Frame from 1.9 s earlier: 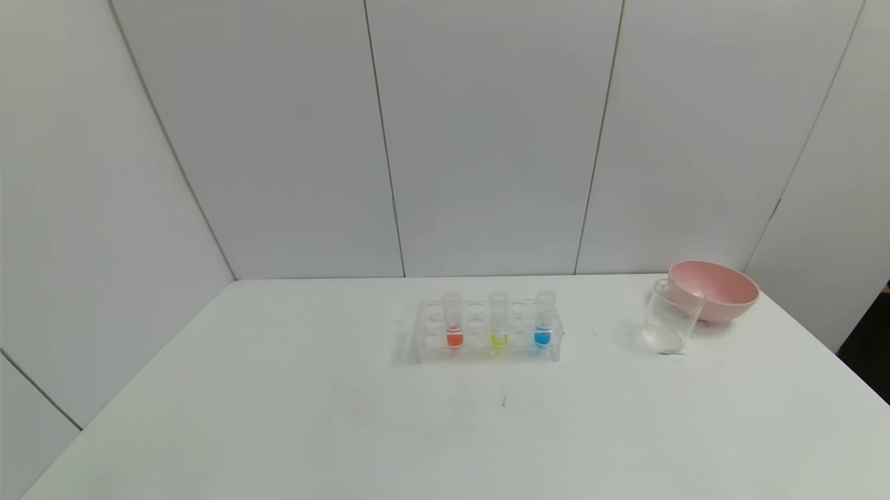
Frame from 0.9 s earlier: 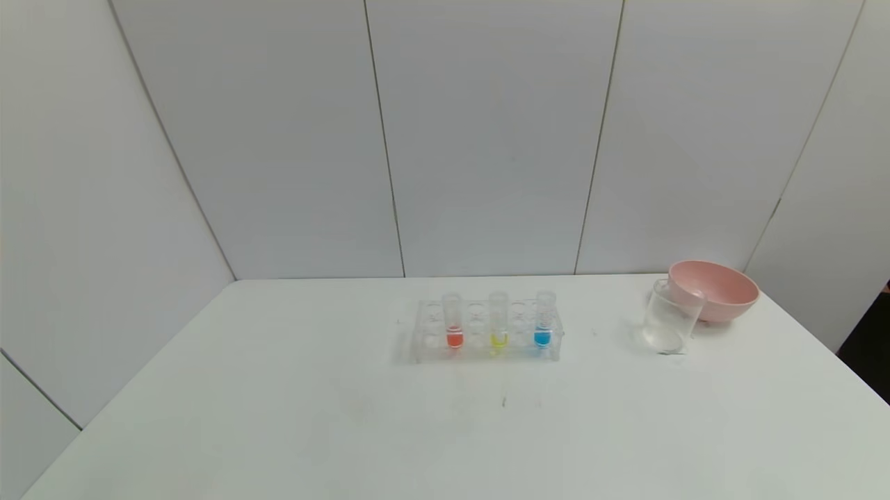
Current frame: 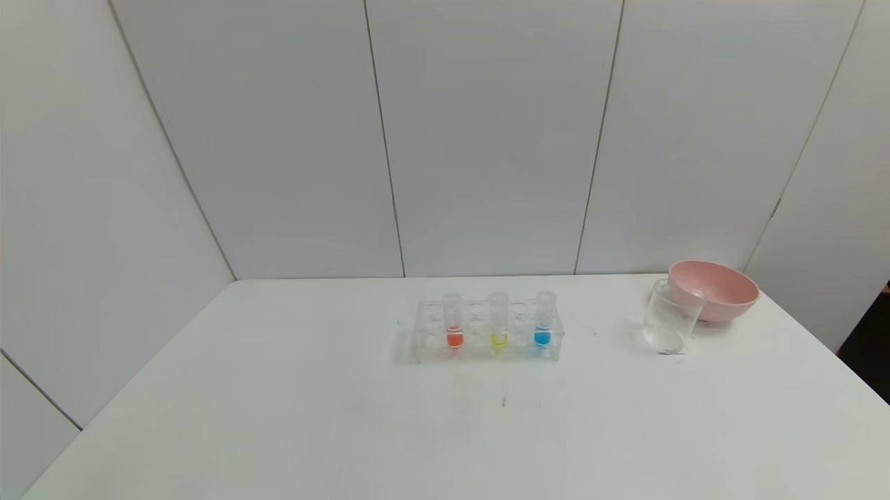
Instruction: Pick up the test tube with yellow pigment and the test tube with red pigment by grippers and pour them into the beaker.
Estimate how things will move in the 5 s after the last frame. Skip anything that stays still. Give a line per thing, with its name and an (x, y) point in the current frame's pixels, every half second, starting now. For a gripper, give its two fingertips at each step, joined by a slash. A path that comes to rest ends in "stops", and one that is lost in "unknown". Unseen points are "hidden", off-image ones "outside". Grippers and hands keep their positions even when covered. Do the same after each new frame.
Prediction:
robot's right gripper: outside outside outside (786, 380)/(864, 369) (672, 367)/(745, 356) (561, 350)/(637, 337) (487, 335)/(563, 328) (437, 332)/(509, 323) (413, 322)/(481, 313) (416, 312)/(477, 305) (421, 304)/(477, 299)

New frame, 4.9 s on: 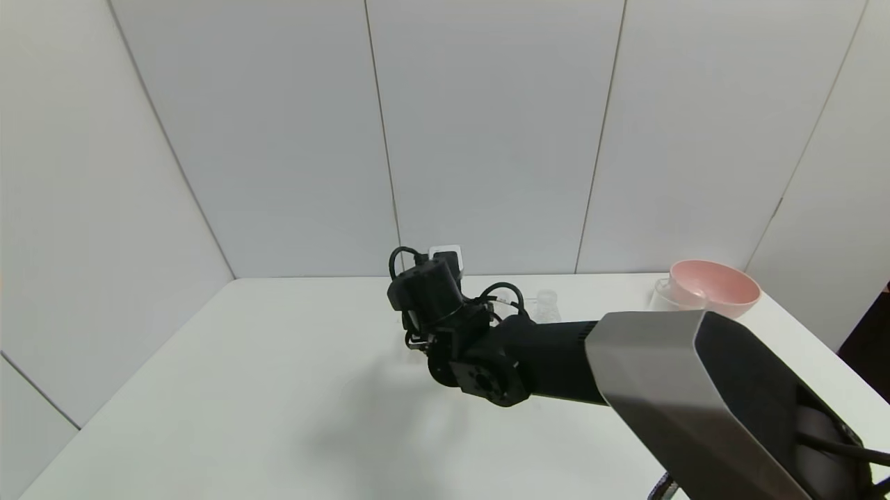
test tube with red pigment: hidden hidden hidden hidden hidden hidden hidden hidden (515, 335) (597, 325) (672, 296)
robot's right gripper: (420, 305)/(477, 300) (423, 311)/(478, 304) (426, 309)/(479, 304) (443, 307)/(462, 304) (444, 305)/(460, 303) (443, 289)/(460, 287) (440, 272)/(458, 269) (450, 293)/(468, 289) (487, 335)/(505, 325) (579, 316)/(595, 306) (651, 283)/(668, 276)

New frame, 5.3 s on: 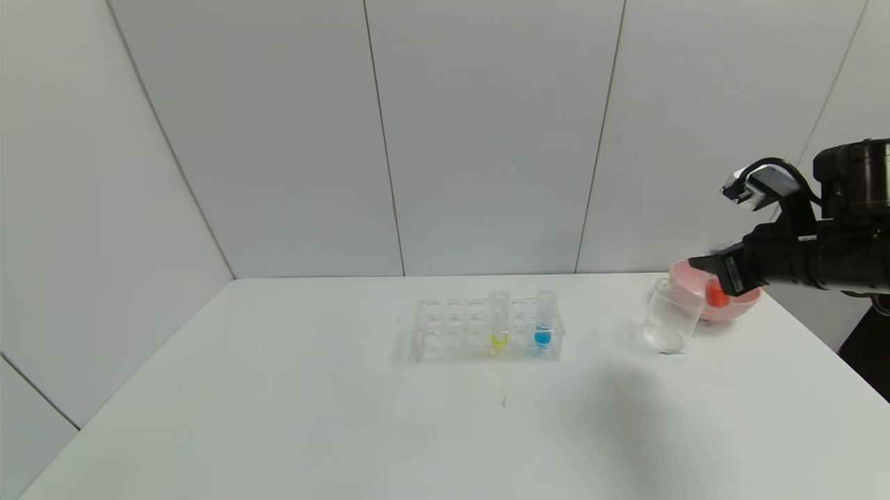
test tube with red pigment: (715, 275) (746, 274) (760, 279) (762, 283) (760, 284) (755, 290) (748, 296) (744, 295) (738, 292) stops
robot's right gripper: (694, 263)/(710, 256) (728, 259)/(743, 251) (735, 277)/(747, 267) (729, 277)/(739, 266) (721, 285)/(728, 273) (731, 295)/(734, 281) (721, 305)/(723, 290) (720, 302)/(722, 287) (717, 299)/(718, 283) (718, 294)/(719, 279) (720, 291)/(720, 275)

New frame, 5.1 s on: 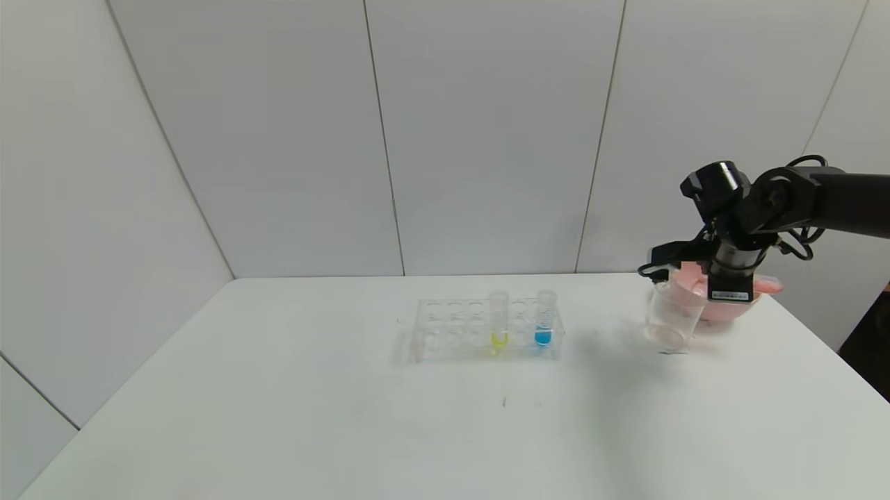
test tube with red pigment: (734, 286) (732, 286) (735, 284) (738, 281) (740, 278) (742, 277) (763, 272) (778, 257) (790, 238) (786, 230) (748, 245)
robot's right gripper: (720, 291)/(720, 275) (717, 291)/(717, 275) (721, 289)/(720, 273) (724, 288)/(721, 272) (730, 284)/(726, 268) (730, 283)/(726, 266) (733, 279)/(737, 263) (771, 256)/(781, 245) (786, 231)/(797, 225) (770, 207)/(784, 203) (733, 226)/(746, 225)

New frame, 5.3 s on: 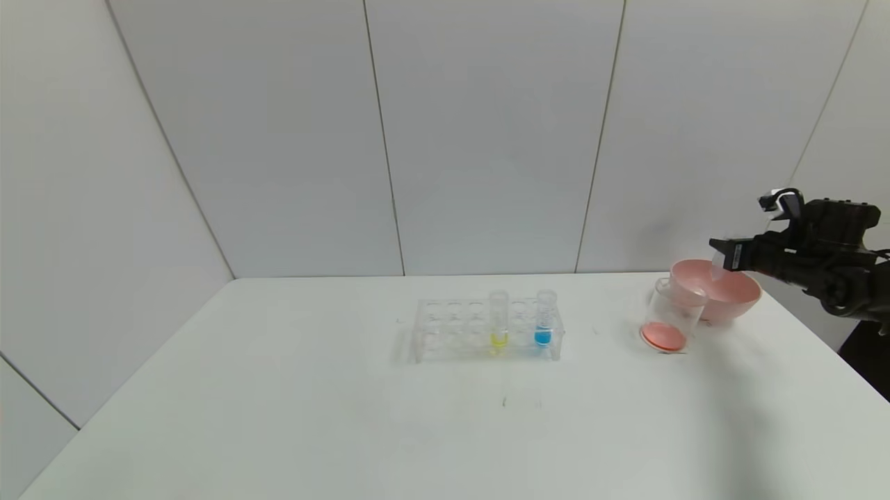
test tube with red pigment: (723, 256) (719, 265) (713, 287) hidden hidden hidden hidden (713, 287) (713, 287) (713, 287) hidden
robot's right gripper: (713, 242)/(726, 241) (707, 250)/(720, 249) (699, 247)/(731, 245) (698, 223)/(740, 219) (666, 252)/(723, 244) (665, 325)/(743, 328) (606, 360)/(685, 355) (522, 360)/(599, 349) (460, 339)/(532, 333) (458, 317)/(519, 313) (462, 308)/(519, 305)

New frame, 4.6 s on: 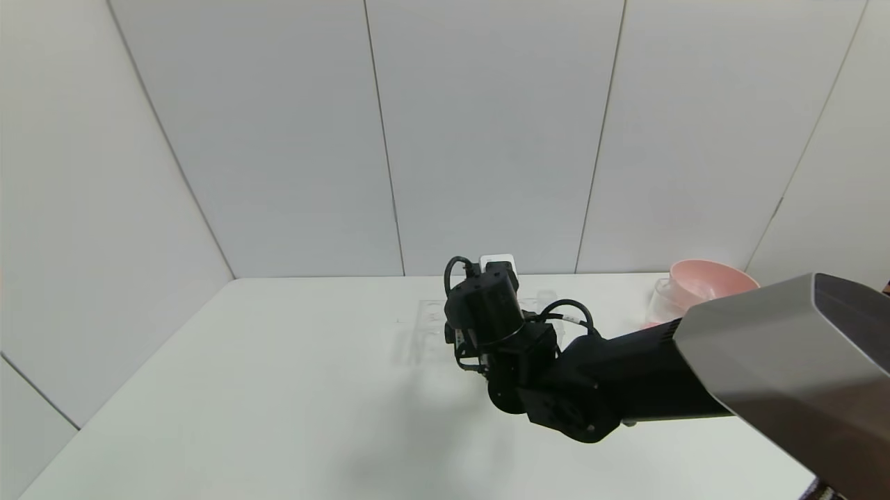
robot's right gripper: (458, 316)/(518, 312) (464, 304)/(520, 301) (469, 299)/(524, 297) (471, 301)/(521, 299) (487, 302)/(505, 301) (487, 301)/(504, 301) (490, 282)/(509, 281) (494, 258)/(513, 257) (493, 280)/(513, 276) (561, 315)/(578, 307) (671, 336)/(682, 324)

